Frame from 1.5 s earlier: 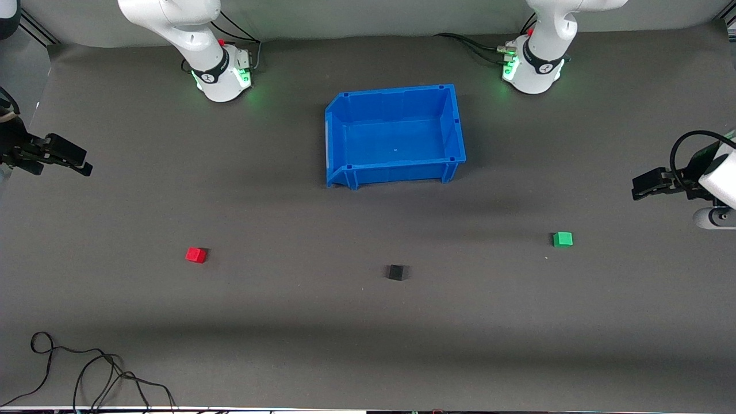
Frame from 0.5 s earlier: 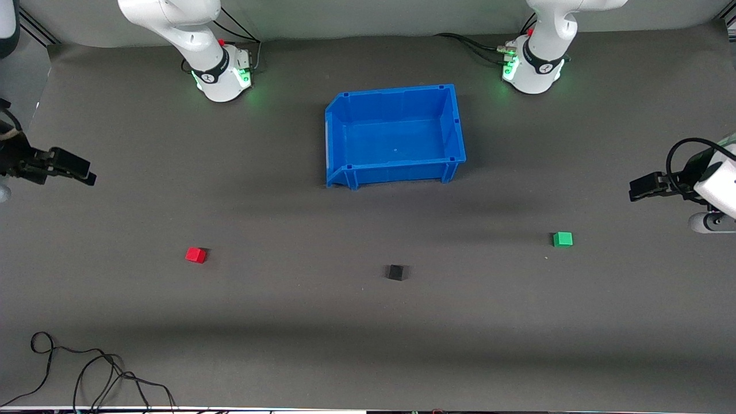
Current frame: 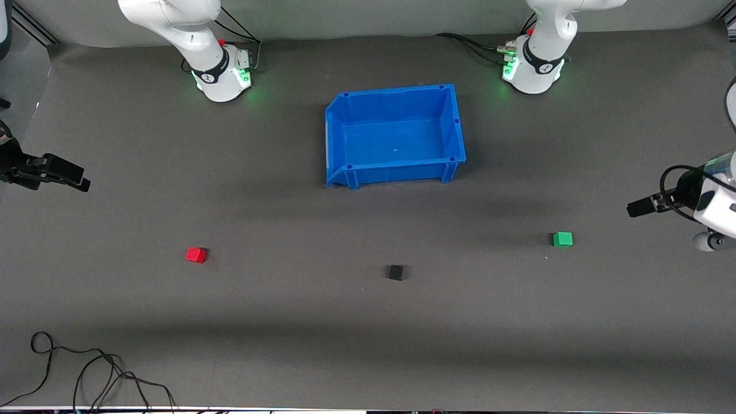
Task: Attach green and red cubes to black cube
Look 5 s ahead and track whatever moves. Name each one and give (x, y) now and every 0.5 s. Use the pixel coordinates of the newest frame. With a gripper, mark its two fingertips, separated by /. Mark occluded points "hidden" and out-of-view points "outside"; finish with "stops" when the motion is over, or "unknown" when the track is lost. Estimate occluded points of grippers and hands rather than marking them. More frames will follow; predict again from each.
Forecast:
green cube: (562, 239) (562, 239) (562, 239) (562, 239) (562, 239) (562, 239) (562, 239) (564, 240) (561, 242) (541, 254) (535, 265)
robot's left gripper: (631, 212)/(673, 201) (618, 228)/(645, 200) (596, 240)/(602, 207) (583, 248)/(580, 218) (573, 254)/(569, 226) (568, 254)/(565, 227) (565, 248)/(563, 232) (565, 248)/(564, 236) (566, 251)/(565, 238) (545, 260)/(542, 246) (538, 271)/(535, 257)
robot's right gripper: (41, 185)/(87, 187) (63, 195)/(97, 213) (115, 204)/(125, 237) (143, 235)/(147, 271) (178, 249)/(179, 282) (198, 249)/(195, 280) (189, 243)/(187, 273) (198, 238)/(198, 267) (199, 239)/(199, 265) (196, 239)/(196, 265) (198, 248)/(198, 260)

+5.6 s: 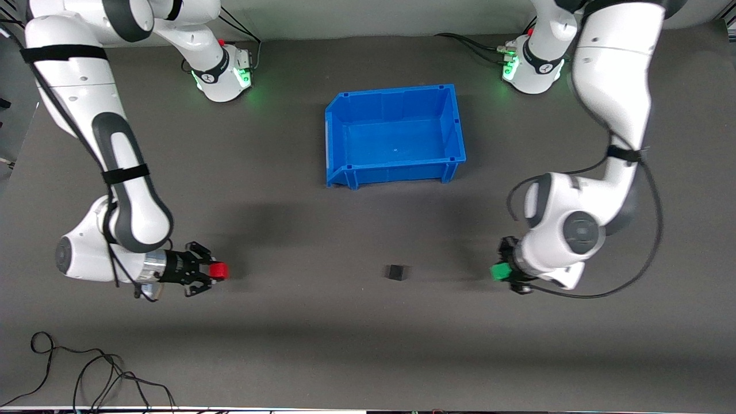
red cube: (217, 270) (264, 278) (310, 276) (352, 268) (381, 261) (380, 270) stops
green cube: (500, 271) (443, 268) (429, 270) (419, 270) (414, 271) stops
robot's left gripper: (503, 279)/(499, 265) (449, 275)/(445, 262) (435, 277)/(432, 264) (423, 277)/(421, 264) (420, 279)/(417, 266) (417, 280)/(414, 268) (413, 279)/(411, 266) (414, 283)/(410, 259) (424, 293)/(418, 262) (481, 292)/(481, 257) (548, 262)/(571, 234)
robot's right gripper: (221, 265)/(222, 279) (266, 273)/(266, 287) (312, 270)/(312, 284) (354, 265)/(354, 278) (382, 258)/(382, 271) (380, 267)/(380, 279) (384, 267)/(384, 279) (386, 267)/(385, 280) (385, 264)/(384, 287) (375, 258)/(377, 290) (314, 246)/(319, 284)

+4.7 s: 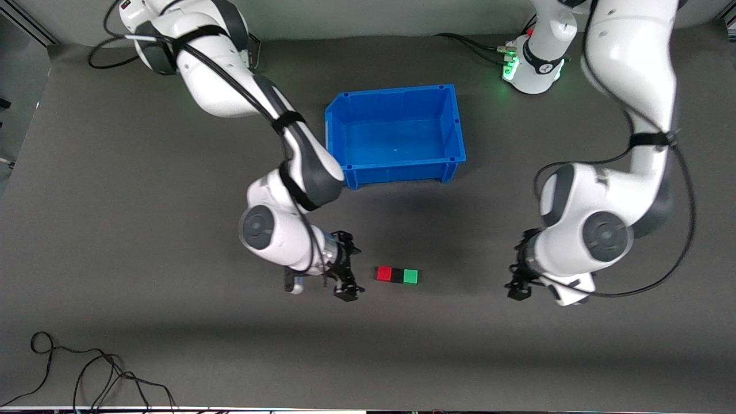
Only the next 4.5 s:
robot's left gripper: (508, 286)/(517, 251) (572, 242)/(599, 219) (620, 200)/(657, 191) (635, 186)/(678, 178) (632, 179)/(678, 171) (632, 183)/(677, 175) (635, 184)/(682, 179) (642, 188)/(690, 183) (646, 187)/(696, 185) (649, 187)/(699, 186)
robot's right gripper: (359, 255)/(362, 290) (272, 233)/(283, 272) (140, 187)/(169, 214) (79, 188)/(121, 200) (58, 183)/(99, 192) (64, 174)/(101, 181) (45, 181)/(87, 187) (48, 179)/(91, 184) (62, 178)/(102, 182) (69, 175)/(109, 178)

